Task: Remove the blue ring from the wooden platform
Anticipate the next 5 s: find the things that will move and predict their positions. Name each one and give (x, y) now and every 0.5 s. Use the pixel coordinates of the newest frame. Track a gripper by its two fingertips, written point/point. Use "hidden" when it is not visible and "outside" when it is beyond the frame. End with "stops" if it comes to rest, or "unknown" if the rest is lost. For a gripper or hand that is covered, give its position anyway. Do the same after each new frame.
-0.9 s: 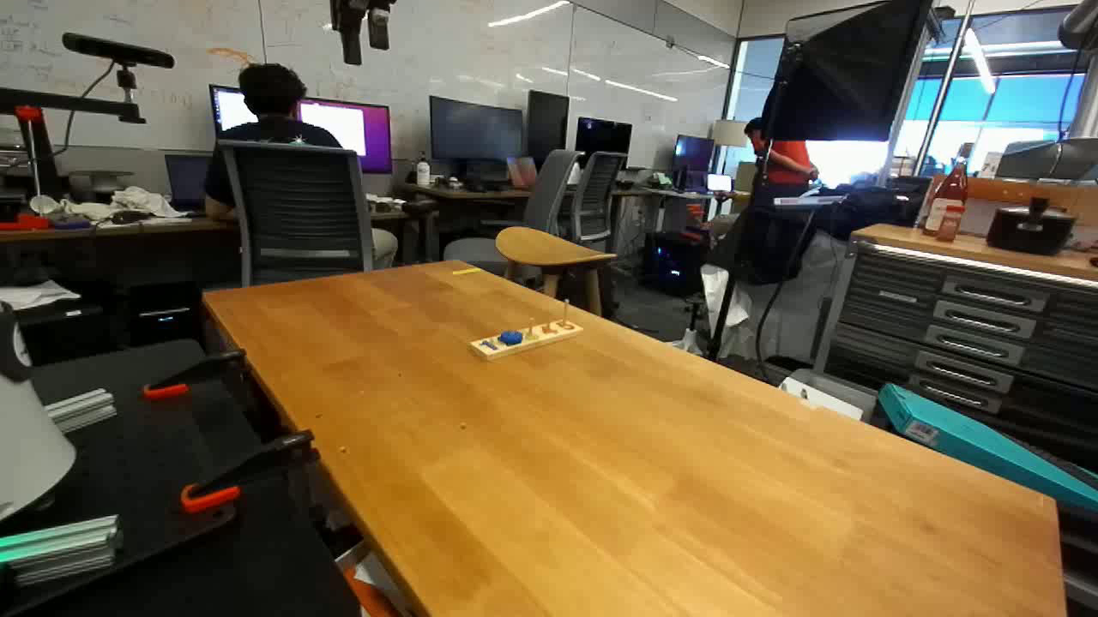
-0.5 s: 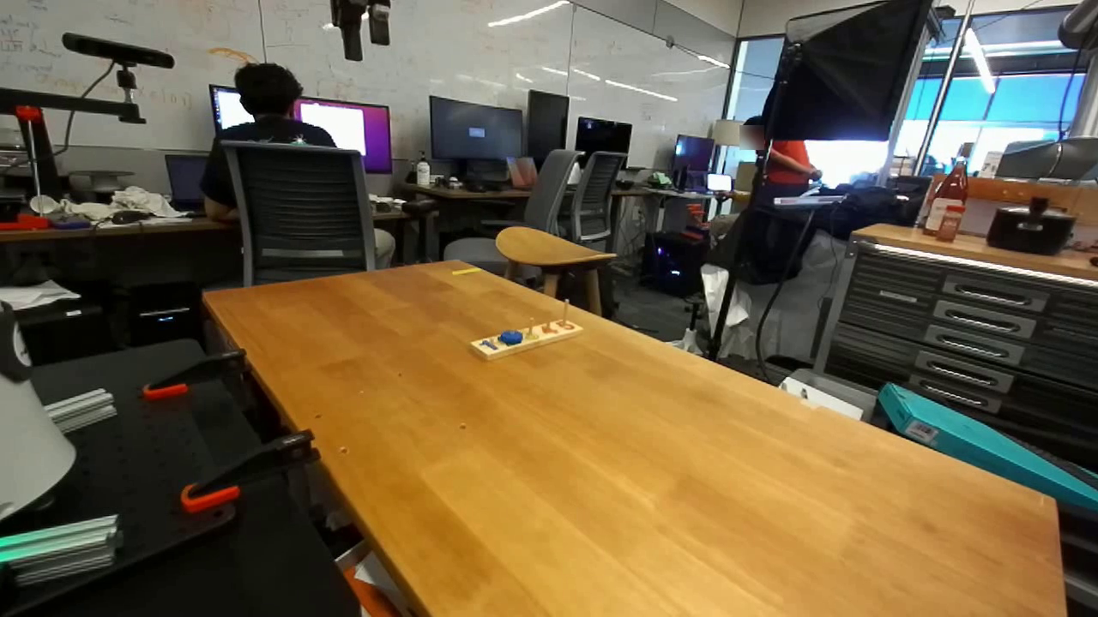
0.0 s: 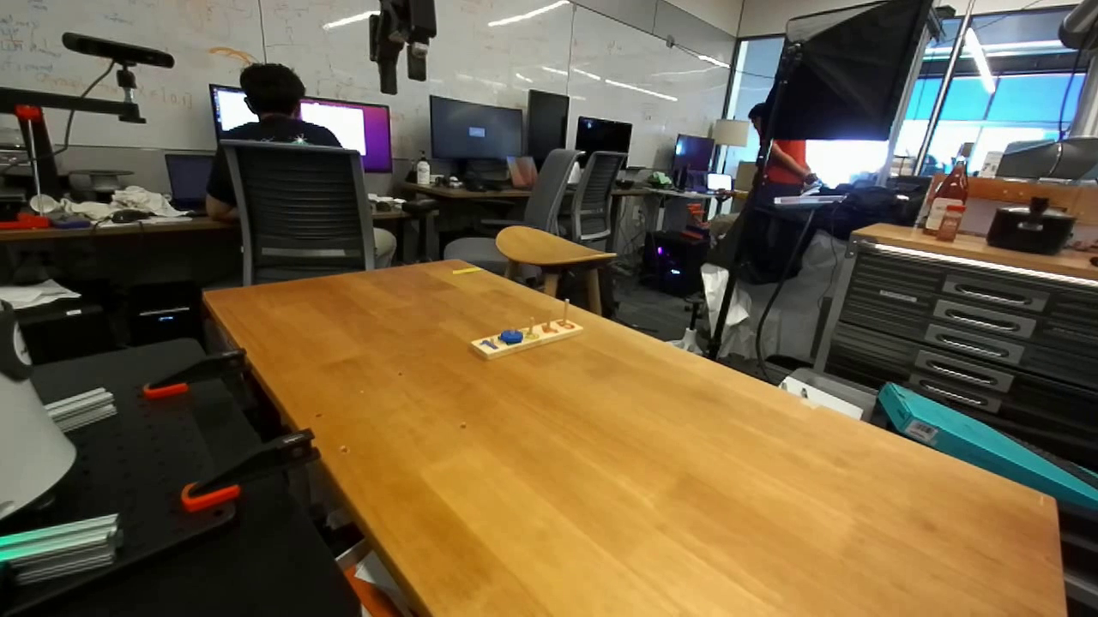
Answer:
blue ring: (510, 338) (510, 338) (510, 338) (510, 338) (510, 338) (510, 338) (510, 338) (513, 338) (514, 326) (528, 288) (559, 308)
gripper: (417, 78)/(391, 92) (506, 176)/(477, 179) (525, 261)/(496, 255) (523, 296)/(493, 287) (528, 324)/(499, 313) (528, 342)/(499, 330) (524, 338)/(498, 328) (521, 338)/(507, 333) (523, 333)/(510, 328) (531, 287)/(519, 283) (576, 305)/(562, 302)

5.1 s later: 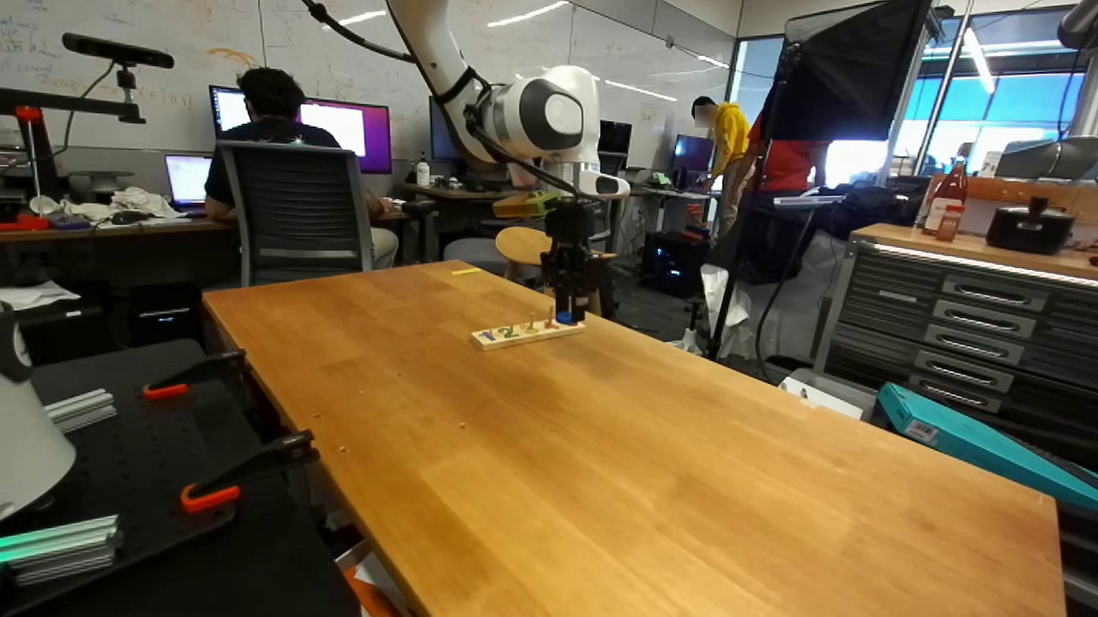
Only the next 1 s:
blue ring: (568, 317) (559, 363) (556, 383)
gripper: (579, 320)/(564, 316) (569, 367)/(555, 363) (563, 343)/(534, 336)

